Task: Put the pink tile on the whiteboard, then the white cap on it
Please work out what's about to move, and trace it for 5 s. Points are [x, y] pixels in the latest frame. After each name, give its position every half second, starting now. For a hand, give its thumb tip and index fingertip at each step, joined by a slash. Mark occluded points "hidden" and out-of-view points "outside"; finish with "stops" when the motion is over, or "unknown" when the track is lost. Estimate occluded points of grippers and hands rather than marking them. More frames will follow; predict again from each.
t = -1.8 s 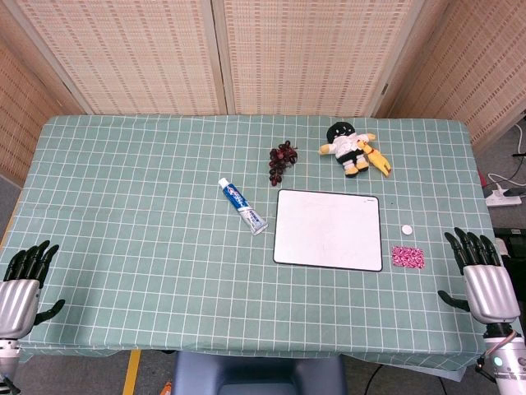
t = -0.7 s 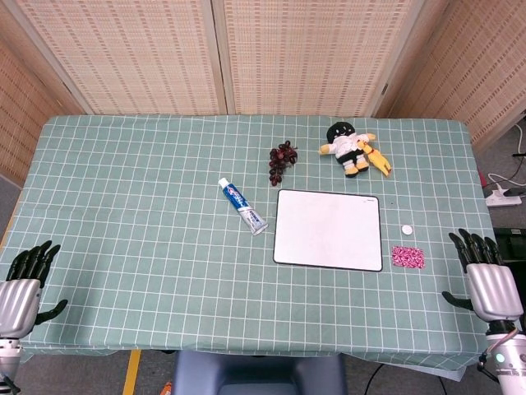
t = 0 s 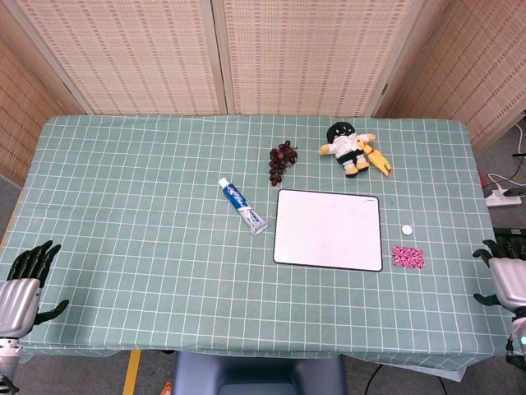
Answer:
left robot hand: [67, 301]/[60, 245] [68, 301]/[62, 246] [62, 304]/[54, 249] [57, 307]/[46, 251] [54, 308]/[42, 252] [55, 308]/[42, 252] [55, 308]/[43, 252] [53, 309]/[40, 253] [46, 313]/[33, 256] [40, 315]/[30, 258] [36, 316]/[24, 259]
right robot hand: [474, 295]/[473, 255] [476, 286]/[474, 245] [459, 281]/[457, 242] [442, 276]/[442, 239] [433, 275]/[432, 242] [424, 270]/[423, 240] [421, 266]/[420, 238] [427, 267]/[427, 240] [429, 270]/[429, 244] [423, 272]/[422, 246] [417, 271]/[415, 244]

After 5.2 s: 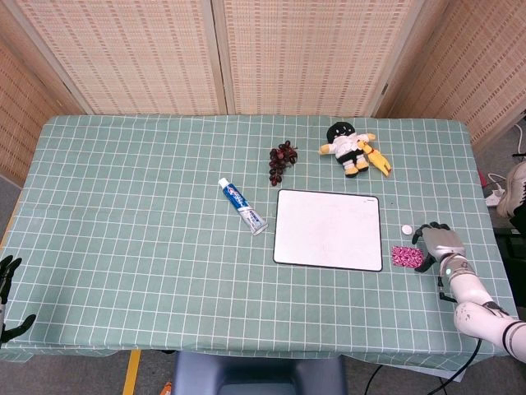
pink patterned tile: [408, 257] [408, 257] [408, 257] [408, 257] [408, 257] [408, 257] [404, 253] [376, 236] [345, 228] [335, 227] [334, 227]
right robot hand: [415, 270]/[413, 243] [414, 269]/[413, 243] [415, 268]/[414, 244] [417, 272]/[416, 245] [418, 272]/[418, 247] [420, 271]/[420, 248] [417, 265]/[417, 243] [390, 248]/[388, 225] [359, 239]/[356, 217] [351, 237]/[347, 201] [388, 235]/[387, 203]

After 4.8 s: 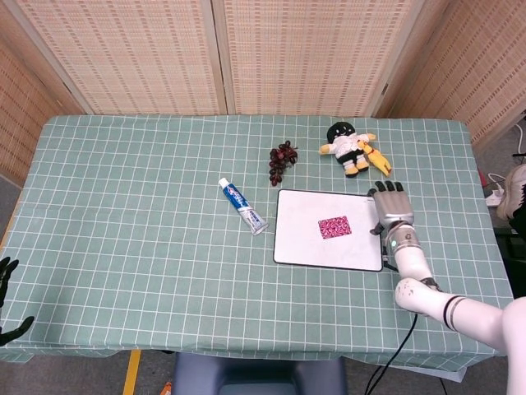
white round cap: hidden [407, 230] [407, 230] [407, 230] [407, 230] [407, 230] [407, 230] [407, 230] [407, 230] [407, 230] [392, 221]
right robot hand: [371, 232]/[368, 195] [413, 240]/[414, 216] [411, 238]/[413, 216] [408, 239]/[411, 218] [409, 239]/[413, 219] [405, 237]/[409, 219] [404, 237]/[408, 220] [404, 237]/[409, 221] [404, 238]/[407, 223] [404, 238]/[408, 224] [389, 229]/[394, 215]

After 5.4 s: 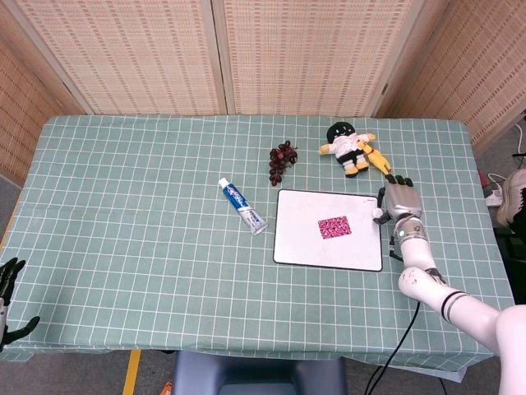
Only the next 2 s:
white round cap: [377, 213] [340, 225] stops
left robot hand: [39, 318]/[25, 262] [38, 318]/[22, 262] [38, 318]/[23, 261] [43, 316]/[30, 259] [54, 311]/[43, 255]
right robot hand: [375, 221]/[379, 207] [339, 233]/[340, 215] [342, 234]/[340, 201] [383, 233]/[387, 191] [444, 250]/[458, 203]

